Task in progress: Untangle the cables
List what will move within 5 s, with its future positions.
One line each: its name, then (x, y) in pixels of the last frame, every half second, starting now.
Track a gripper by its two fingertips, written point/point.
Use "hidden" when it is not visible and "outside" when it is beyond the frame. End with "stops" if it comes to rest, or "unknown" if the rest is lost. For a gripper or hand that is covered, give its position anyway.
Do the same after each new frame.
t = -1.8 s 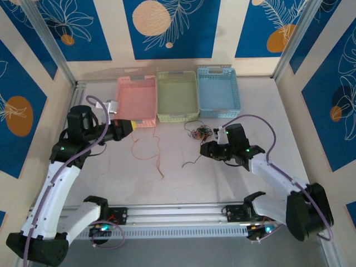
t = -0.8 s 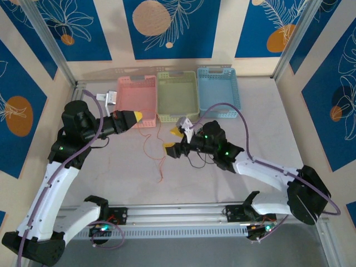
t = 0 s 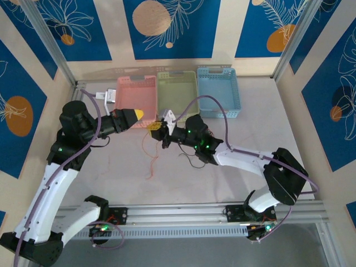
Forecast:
orange cable: (151, 146) (192, 84) (218, 51) (218, 66) (217, 81) (217, 96) stops
black cable: (200, 155) (200, 155) (200, 155) (200, 155) (200, 155) (200, 155) (200, 155) (200, 155) (200, 155) (197, 157) (187, 166)
green cable: (203, 135) (203, 135) (203, 135) (203, 135) (203, 135) (203, 135) (203, 135) (203, 135) (203, 135) (198, 138) (184, 149)
tangled multicoloured cable bundle: (201, 133) (201, 133) (201, 133) (201, 133) (201, 133) (201, 133) (201, 133) (201, 133) (201, 134) (197, 137) (181, 148)
robot's left gripper: (143, 113)/(143, 113) (117, 125)/(133, 123) (112, 148)/(131, 148) (112, 150)/(130, 150) stops
robot's right gripper: (148, 127)/(148, 127) (181, 93)/(182, 93) (216, 41)/(217, 41) (222, 52)/(222, 52) (223, 76)/(223, 76) (221, 88)/(223, 89) (220, 86)/(227, 88) (208, 107)/(215, 109) (210, 127)/(215, 128) (203, 130)/(205, 131) (178, 149)/(179, 149)

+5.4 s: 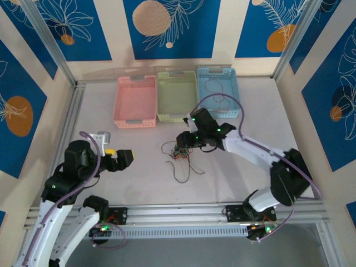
robot's left gripper: (115, 151)/(133, 151) (115, 151)/(133, 152) (115, 151)/(132, 152) (117, 150)/(134, 151) (142, 149)/(153, 149) (168, 166)/(179, 172) (178, 160)/(188, 169) (183, 163)/(189, 169) (181, 165)/(187, 171) (182, 169)/(182, 169) (181, 168)/(181, 168)
robot's right gripper: (178, 143)/(184, 142) (194, 165)/(199, 165) (190, 166)/(196, 166) (189, 167)/(191, 167) (188, 161)/(188, 161) (186, 158)/(186, 158) (185, 157)/(185, 157) (186, 156)/(186, 156) (187, 156)/(187, 156) (187, 155)/(189, 158) (188, 158)/(192, 161)

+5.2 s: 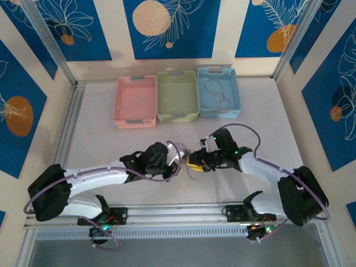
black cable: (184, 167) (184, 165) (178, 145) (227, 149) (228, 154) (206, 156) (192, 156) (186, 155) (185, 152) (185, 148) (185, 143)
green cable: (182, 155) (182, 153) (177, 144) (215, 146) (207, 146) (191, 148) (185, 146) (186, 144) (183, 144) (174, 144) (166, 144)
tangled multicoloured cable bundle: (181, 154) (181, 153) (177, 145) (213, 145) (206, 146) (189, 147) (182, 145) (183, 143) (180, 143) (172, 143) (164, 142)
robot's left gripper: (181, 168)/(181, 168) (178, 165)/(178, 165) (138, 147)/(138, 147) (101, 144)/(102, 144) (136, 149)/(141, 151) (161, 156)/(173, 161) (173, 152)/(184, 156) (172, 140)/(185, 145) (175, 131)/(186, 134) (185, 134)/(185, 134) (168, 132)/(169, 132)
robot's right gripper: (187, 163)/(191, 166) (185, 169)/(186, 169) (210, 148)/(210, 149) (234, 143)/(234, 143) (215, 141)/(215, 141) (196, 135)/(196, 135) (205, 140)/(205, 140) (205, 141)/(205, 141) (205, 142)/(206, 142) (205, 143)/(206, 143) (218, 140)/(218, 140)

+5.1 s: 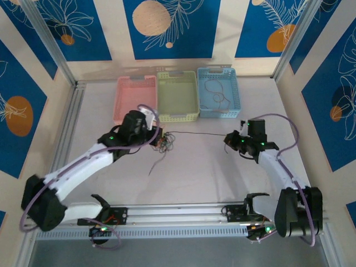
black cable: (185, 142) (231, 140) (225, 144) (202, 110) (188, 78) (184, 74) (180, 87) (177, 97) stops
green cable: (165, 144) (130, 141) (130, 147) (128, 155) (127, 158) (126, 159) (127, 159) (131, 159) (150, 158) (157, 158) (156, 159)
tangled multicoloured cable bundle: (162, 142) (127, 141) (128, 146) (126, 154) (125, 157) (125, 158) (125, 158) (129, 158) (148, 157) (155, 158) (155, 158)
robot's left gripper: (161, 130)/(162, 130) (121, 129)/(122, 129) (125, 133)/(125, 133) (122, 144)/(122, 144) (121, 146)/(121, 146) (121, 146)/(121, 146) (121, 147)/(122, 147) (122, 147)/(122, 147) (140, 144)/(140, 144) (150, 145)/(151, 145) (150, 145)/(151, 145)
robot's right gripper: (225, 139)/(226, 139) (248, 146)/(248, 146) (235, 137)/(235, 137) (220, 99)/(220, 99) (204, 57)/(204, 57) (191, 46)/(192, 46) (182, 79)/(184, 80) (183, 92)/(189, 94) (188, 124)/(194, 123) (169, 151)/(175, 147) (161, 152)/(167, 148)

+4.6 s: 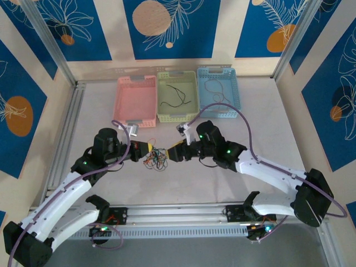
green cable: (157, 159) (156, 159) (156, 159) (170, 148) (185, 138) (209, 135) (219, 128) (207, 123) (193, 126) (183, 136) (171, 142)
tangled multicoloured cable bundle: (156, 158) (155, 159) (154, 158) (155, 157) (154, 158) (149, 157) (148, 157) (151, 160) stops
robot's left gripper: (150, 145)/(151, 145) (150, 146)/(151, 146) (149, 145)/(150, 145) (144, 147)/(144, 147) (140, 148)/(140, 148) (139, 149)/(139, 149) (135, 151)/(135, 151) (142, 147)/(152, 147) (144, 136)/(157, 137) (149, 120)/(160, 130) (171, 132)/(181, 145)
robot's right gripper: (166, 152)/(172, 148) (163, 152)/(167, 149) (166, 150)/(167, 149) (195, 133)/(195, 133) (218, 127)/(219, 127) (228, 130)/(228, 130) (250, 126)/(250, 126) (240, 123)/(240, 123) (229, 123)/(229, 123) (209, 126)/(209, 126) (200, 127)/(200, 127)

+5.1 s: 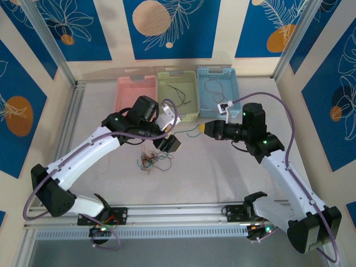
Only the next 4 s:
green cable: (169, 142) (174, 133) (169, 131) (162, 123) (152, 107) (142, 92) (139, 91) (137, 93) (134, 96)
robot's left gripper: (171, 133)/(180, 144) (170, 132)/(171, 132) (164, 116)/(164, 116) (154, 105)/(155, 105) (138, 87)/(138, 87) (134, 83)/(134, 83) (133, 89)/(133, 89) (127, 92)/(128, 91) (123, 89)/(132, 85)
robot's right gripper: (199, 128)/(200, 128) (199, 131)/(199, 131) (185, 142)/(185, 142) (183, 141)/(188, 139) (201, 146)/(209, 144) (201, 153)/(210, 151) stops

